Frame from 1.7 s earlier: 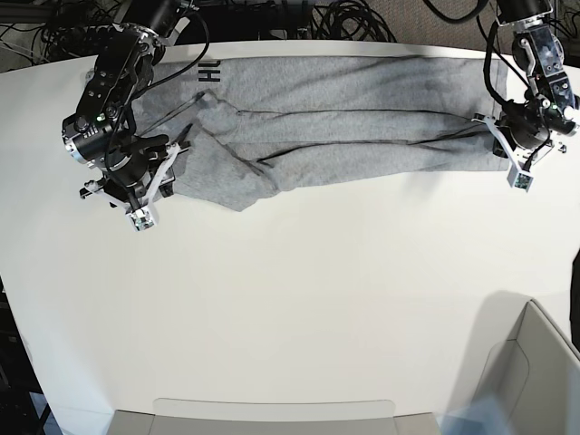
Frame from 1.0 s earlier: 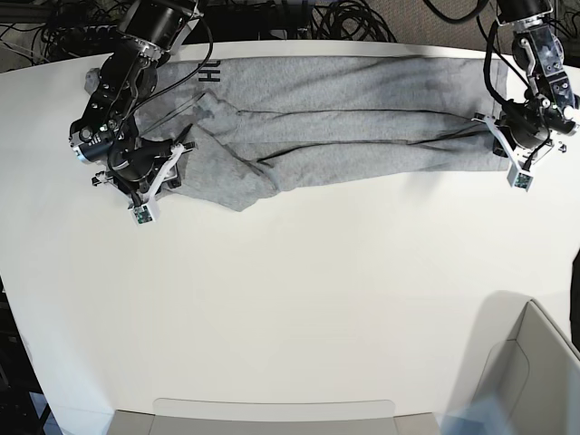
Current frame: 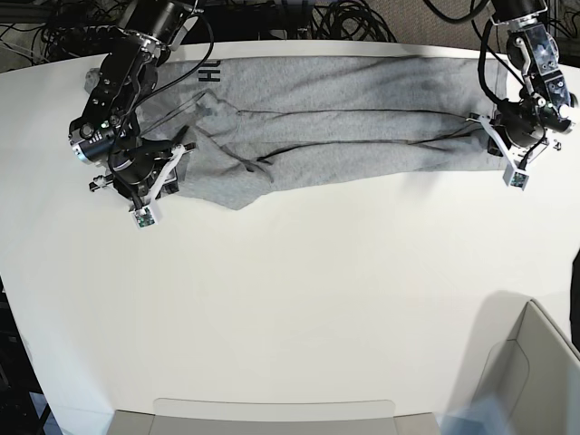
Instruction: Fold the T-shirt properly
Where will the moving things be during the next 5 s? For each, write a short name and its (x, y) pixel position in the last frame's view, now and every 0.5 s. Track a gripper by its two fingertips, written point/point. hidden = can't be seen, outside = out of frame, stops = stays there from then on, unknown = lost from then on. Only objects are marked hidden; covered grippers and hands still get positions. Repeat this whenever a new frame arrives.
grey printed T-shirt: (290, 123) (290, 123) (290, 123) (290, 123) (290, 123) (290, 122) (290, 121) (291, 121) (292, 118) (289, 113) (287, 110)
robot's left gripper: (490, 142)/(488, 141) (490, 141)/(488, 140) (490, 142)/(488, 141) (490, 142)/(488, 141) (490, 142)/(488, 141) (487, 141)/(485, 140) (486, 141)/(484, 140) (492, 140)/(490, 139) (498, 131)/(496, 130) (495, 118)/(493, 117) (505, 118)/(487, 111)
robot's right gripper: (172, 188)/(157, 192) (186, 184)/(168, 188) (166, 185)/(148, 187) (184, 186)/(168, 190) (181, 178)/(171, 181) (168, 179)/(167, 179) (163, 177)/(162, 177) (127, 141)/(126, 141) (122, 117)/(121, 118) (104, 107)/(104, 107) (108, 106)/(107, 106)

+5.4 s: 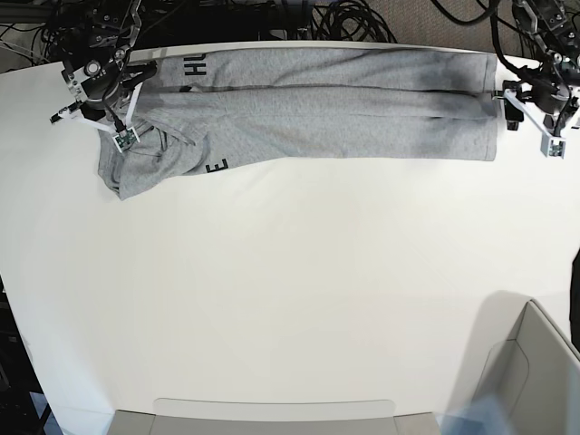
grey printed T-shirt: (286, 110) (286, 110) (286, 110) (286, 110) (287, 110) (287, 110) (288, 109) (288, 106) (293, 120) (324, 132) (332, 129)
robot's left gripper: (535, 125)/(505, 117) (530, 95)/(503, 93) (540, 109)/(513, 109) (520, 103)/(494, 102) (499, 96)/(474, 95) (474, 109)/(454, 108) (479, 94)/(460, 92) (467, 71)/(455, 67) (462, 124)/(459, 124) (514, 140)/(511, 140) (536, 134)/(533, 134)
robot's right gripper: (111, 104)/(103, 107) (112, 101)/(104, 105) (115, 101)/(107, 104) (114, 105)/(106, 108) (114, 105)/(107, 108) (113, 107)/(106, 110) (113, 111)/(107, 115) (114, 112)/(107, 115) (117, 118)/(110, 121) (126, 128)/(119, 130) (126, 128)/(119, 130)

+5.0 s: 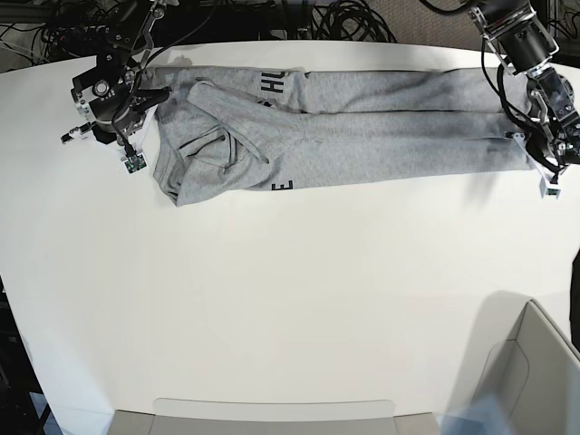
grey printed T-shirt: (332, 129) (324, 130) (306, 130) (302, 130) stops
robot's left gripper: (536, 134)/(533, 134) (508, 155)/(504, 154) (432, 160)/(428, 157) (375, 150)/(372, 147) (358, 147)/(355, 144) (354, 149)/(346, 141) (353, 154)/(343, 144) (406, 158)/(405, 158) (426, 156)/(425, 156) (413, 100)/(413, 100) (458, 157)/(457, 157)

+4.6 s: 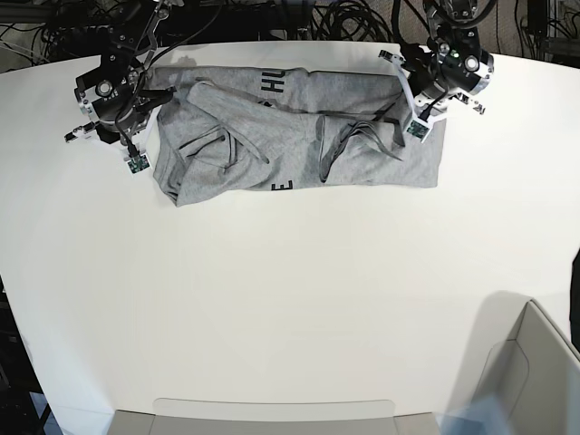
grey printed T-shirt: (297, 130) (297, 130) (297, 130) (297, 129) (297, 129) (297, 129) (297, 129) (298, 129) (292, 136) (260, 151) (238, 158)
robot's left gripper: (413, 91)/(413, 91) (452, 168)/(452, 168) (405, 138)/(404, 138) (366, 96)/(366, 95) (387, 74)/(387, 74) (406, 95)/(405, 95) (405, 96)/(405, 96) (405, 97)/(405, 97) (406, 97)/(406, 97) (407, 96)/(407, 96) (449, 100)/(449, 100)
robot's right gripper: (130, 127)/(123, 130) (131, 128)/(124, 131) (131, 128)/(124, 131) (132, 130)/(125, 132) (131, 138)/(124, 140) (118, 130)/(96, 132) (154, 125)/(140, 125) (223, 116)/(211, 121) (225, 124)/(221, 125) (152, 155)/(150, 156) (190, 168)/(187, 169)

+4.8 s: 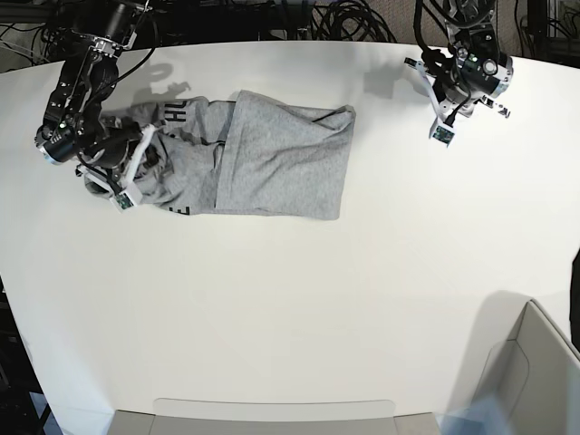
grey printed T-shirt: (228, 159) (252, 158) (276, 157) (290, 156) (291, 159) (295, 162) (297, 163) (298, 163) (299, 163) (313, 165) (329, 184)
robot's left gripper: (438, 96)/(437, 96) (451, 100)/(451, 100) (456, 102)/(456, 101) (458, 103)/(458, 102) (458, 103)/(458, 102) (457, 102)/(456, 102) (451, 97)/(451, 97) (388, 121)/(387, 121) (291, 92)/(291, 91) (340, 129)/(340, 128) (350, 194)/(349, 193)
robot's right gripper: (154, 160)/(151, 162) (241, 168)/(238, 169) (291, 151)/(287, 151) (326, 154)/(301, 155) (361, 164)/(336, 172) (383, 179)/(361, 195) (385, 201)/(362, 217) (225, 190)/(225, 190) (181, 157)/(181, 157) (256, 129)/(256, 129) (309, 112)/(309, 112)

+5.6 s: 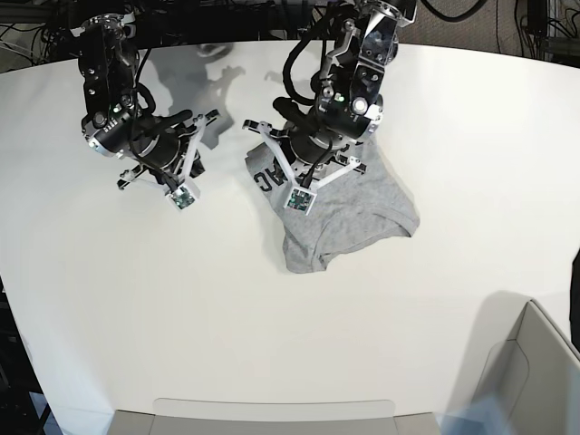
grey printed T-shirt: (332, 190) (369, 220) (376, 226) (420, 232) (452, 230) (460, 227) stops
robot's left gripper: (279, 162)/(278, 162) (352, 160)/(351, 160) (351, 212)/(350, 212) (386, 208)/(385, 208) (452, 205)/(452, 205) (458, 204)/(458, 204) (462, 96)/(462, 96) (455, 31)/(455, 31) outside outside outside
robot's right gripper: (194, 170)/(194, 171) (178, 160)/(178, 161) (180, 154)/(180, 154) (180, 145)/(180, 146) (181, 145)/(181, 145) (215, 137)/(215, 137) (234, 52)/(233, 52) (212, 4)/(211, 4) outside outside outside

